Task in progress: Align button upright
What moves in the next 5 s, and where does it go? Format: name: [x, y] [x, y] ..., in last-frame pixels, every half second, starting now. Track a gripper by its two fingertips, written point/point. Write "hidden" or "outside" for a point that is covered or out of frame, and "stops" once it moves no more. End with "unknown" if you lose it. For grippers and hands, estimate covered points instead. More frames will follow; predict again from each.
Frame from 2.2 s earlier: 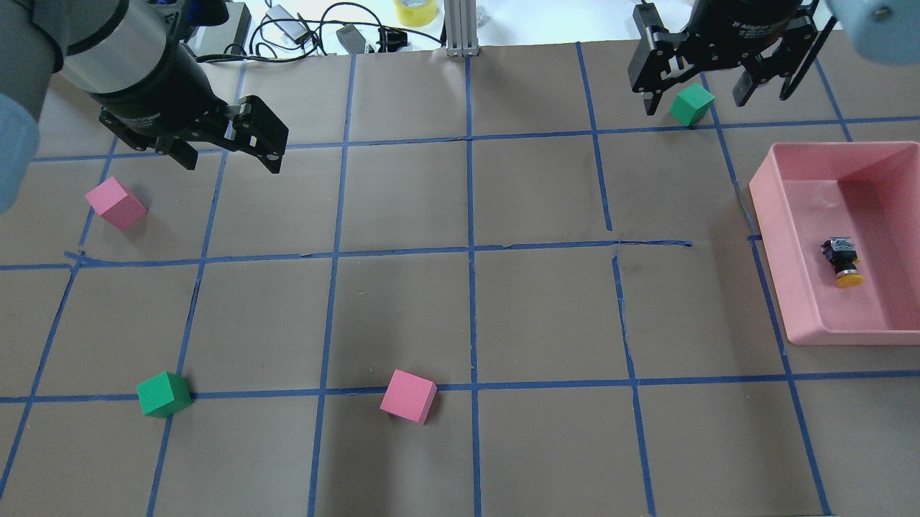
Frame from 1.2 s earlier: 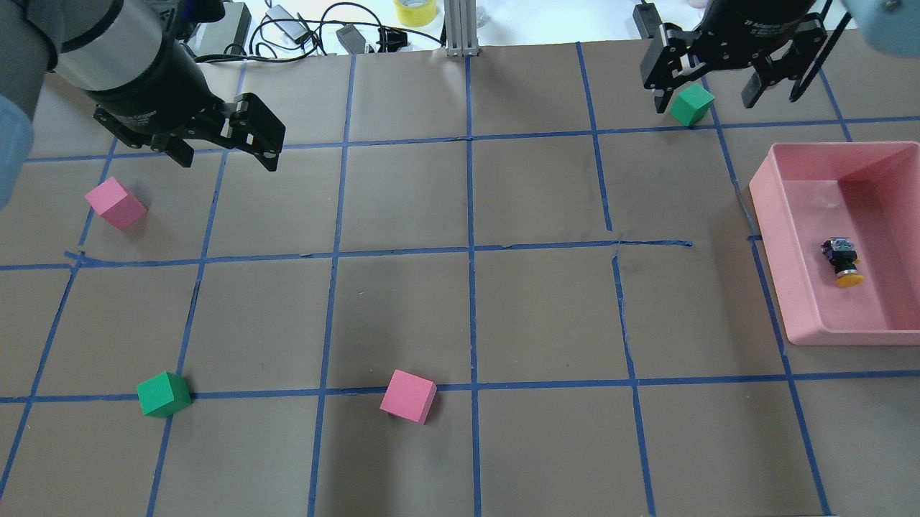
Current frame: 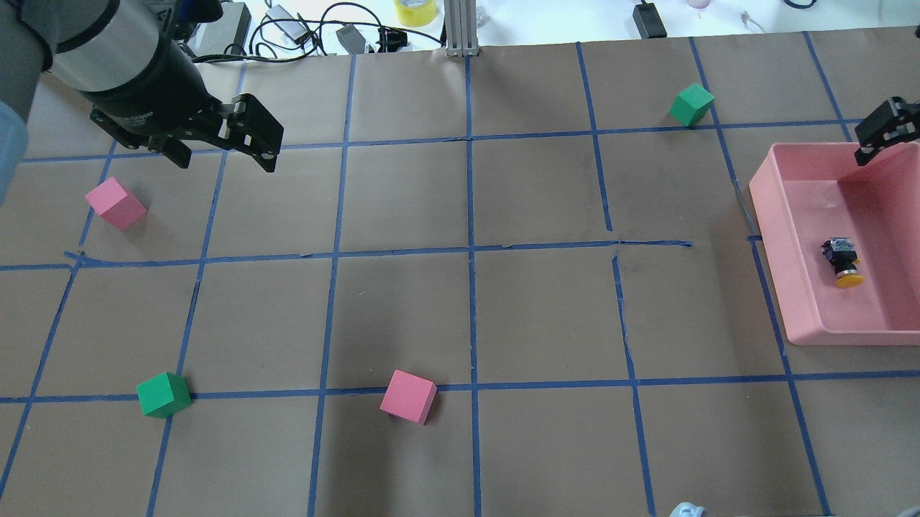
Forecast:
black push button with yellow cap: [842, 261] [842, 261] [842, 261] [842, 261] [842, 261] [842, 261] [842, 261] [842, 261] [842, 261] [840, 263] [858, 245]
robot's right gripper: [861, 158]/outside [857, 187]/outside [853, 192]/[918, 192] [848, 200]/[911, 202] [829, 219]/[888, 222] [817, 230]/[873, 233] [815, 232]/[871, 235] [816, 233]/[871, 236] [816, 243]/[872, 246] [820, 252]/[860, 255] [837, 247]/[863, 248]

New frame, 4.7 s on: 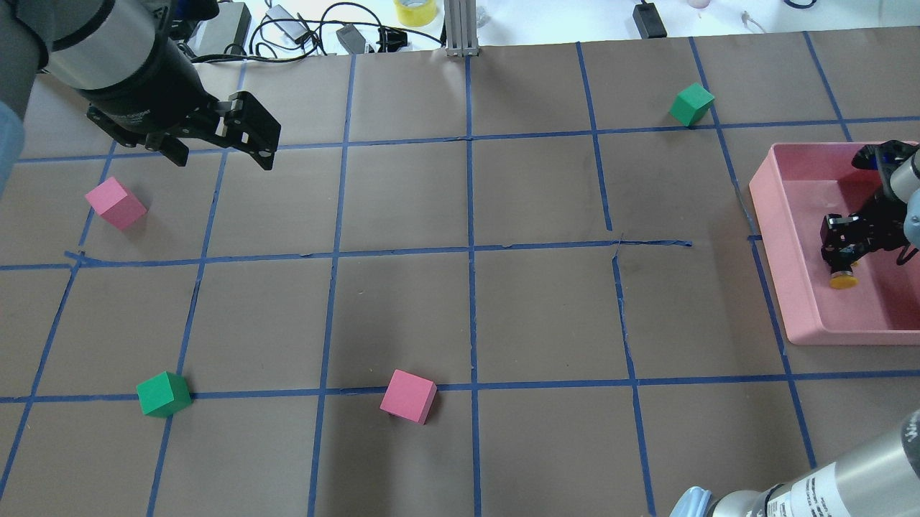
black push button with yellow cap: [839, 264] [866, 236] [870, 197] [805, 151] [652, 153] [495, 194] [442, 219] [421, 237] [419, 247] stops
robot's right gripper: [826, 254]/[853, 256] [846, 238]/[871, 240] [869, 179]/[897, 179] [777, 131]/[805, 128] [610, 144]/[637, 144] [484, 181]/[508, 183] [421, 215]/[444, 217] [412, 229]/[434, 231] [412, 238]/[435, 240] [410, 242]/[438, 244] [402, 222]/[443, 226]

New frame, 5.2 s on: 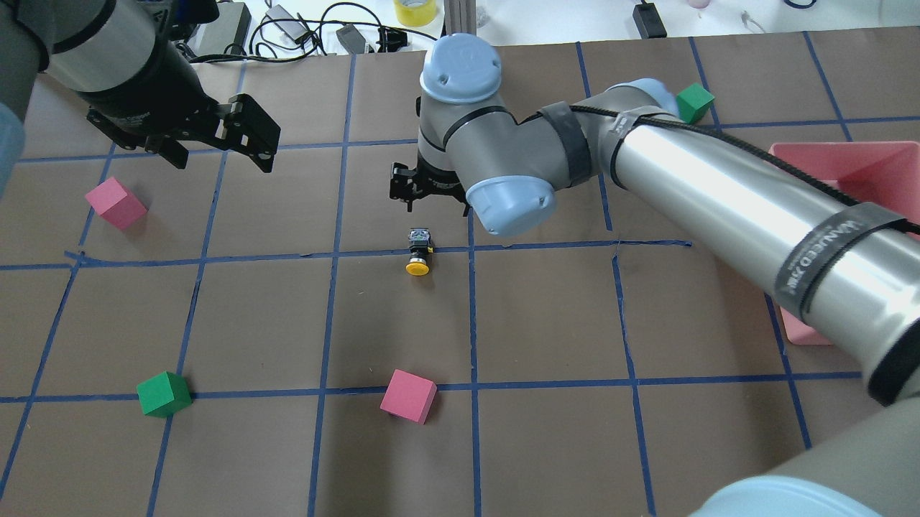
black push button with yellow cap: [418, 251] [418, 251] [418, 251] [418, 251] [418, 251] [418, 251] [418, 251] [418, 251] [418, 251] [418, 240] [417, 216]
robot's left gripper: [188, 162]/[267, 165] [176, 159]/[256, 165] [193, 165]/[269, 172] [265, 193]/[330, 196] [315, 229]/[373, 223] [346, 254]/[399, 244] [378, 270]/[424, 260] [395, 269]/[438, 264] [404, 266]/[435, 264] [407, 252]/[429, 250] [406, 236]/[428, 229]
robot's right gripper: [414, 207]/[463, 211] [549, 153]/[607, 158] [668, 152]/[751, 151] [654, 161]/[740, 156] stops

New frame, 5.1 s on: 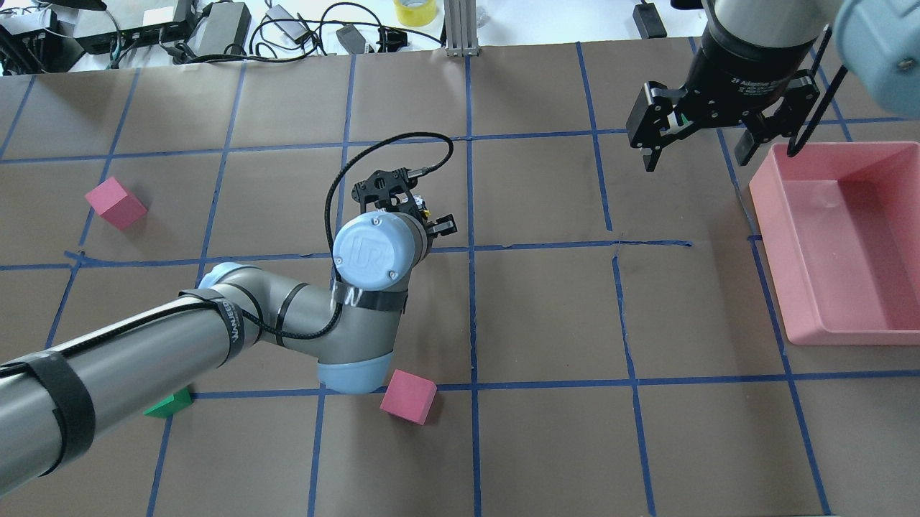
black push button with yellow cap: [417, 213] hidden [456, 218] [463, 222] [466, 229] stops
robot's left gripper: [408, 236]/[430, 228] [438, 240]/[457, 224] [463, 228]/[472, 205] [466, 229]/[472, 207] [472, 235]/[477, 214] [469, 240]/[477, 210] [451, 219]/[463, 179] [391, 182]/[418, 137] [277, 184]/[336, 143] [210, 198]/[284, 192] [195, 151]/[265, 163]

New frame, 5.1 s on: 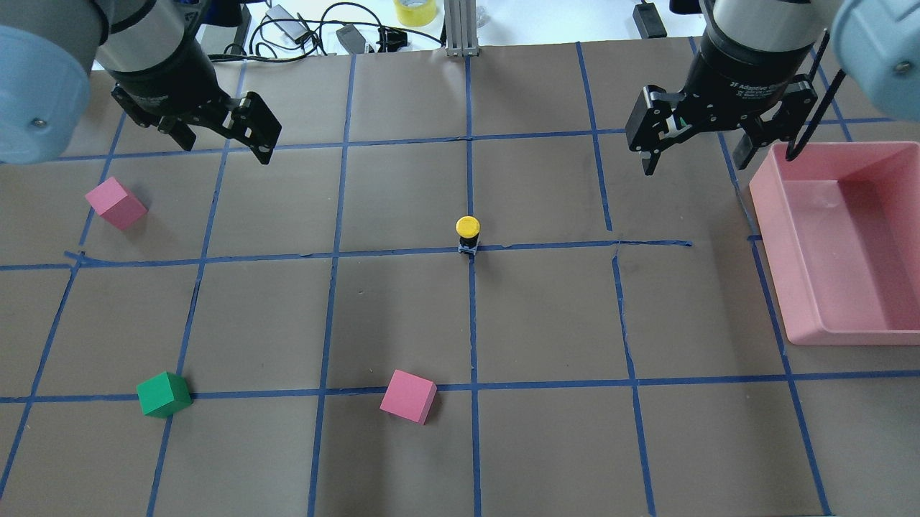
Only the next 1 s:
robot's left gripper: [194, 144]/[265, 155] [193, 117]/[267, 116] [201, 125]/[274, 113]

